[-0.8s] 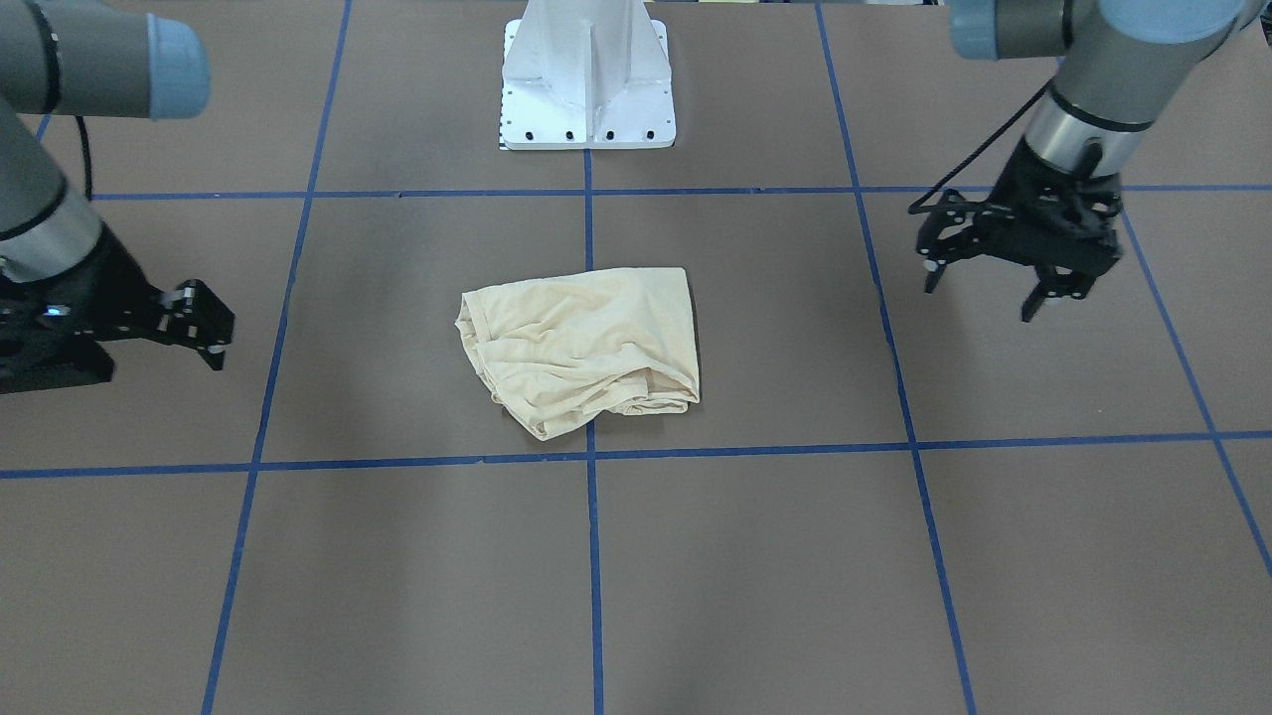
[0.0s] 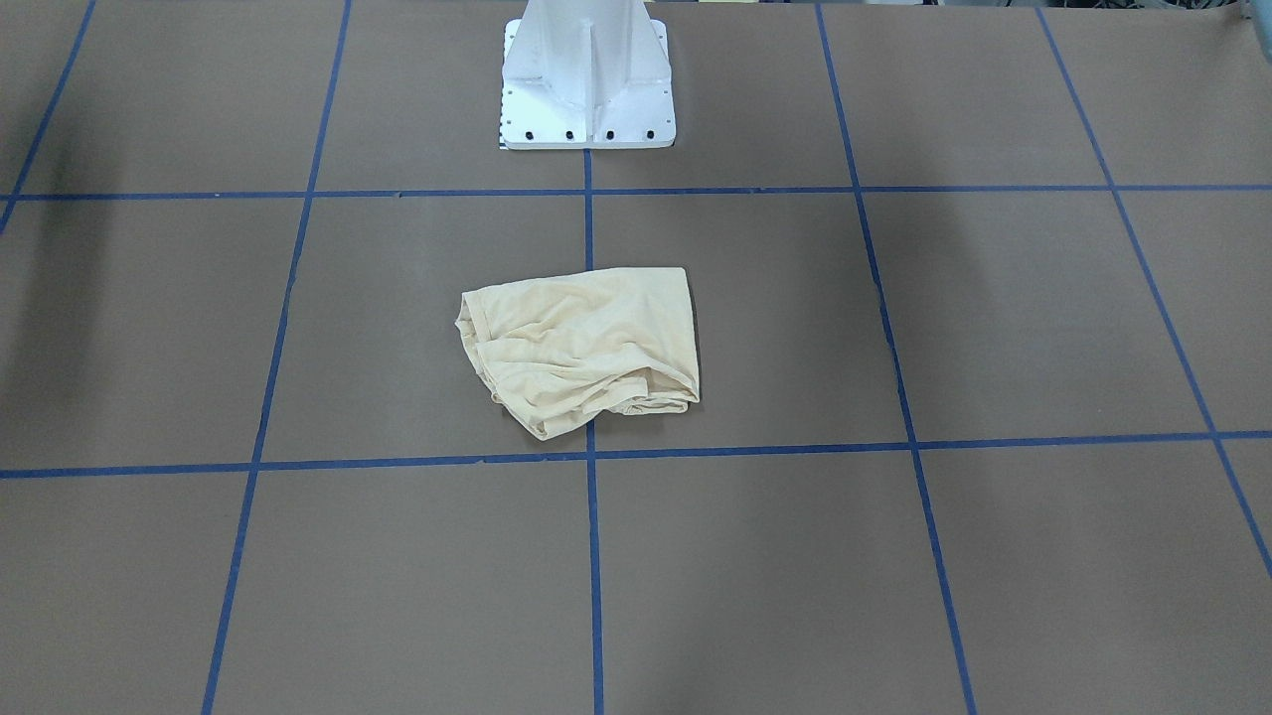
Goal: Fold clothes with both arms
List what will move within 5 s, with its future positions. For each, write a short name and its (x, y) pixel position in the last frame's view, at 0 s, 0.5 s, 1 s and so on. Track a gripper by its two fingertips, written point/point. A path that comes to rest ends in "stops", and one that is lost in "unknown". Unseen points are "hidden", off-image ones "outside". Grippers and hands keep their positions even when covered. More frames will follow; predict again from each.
robot's left gripper: outside outside outside outside/(1262, 212) outside/(1259, 209) outside outside stops

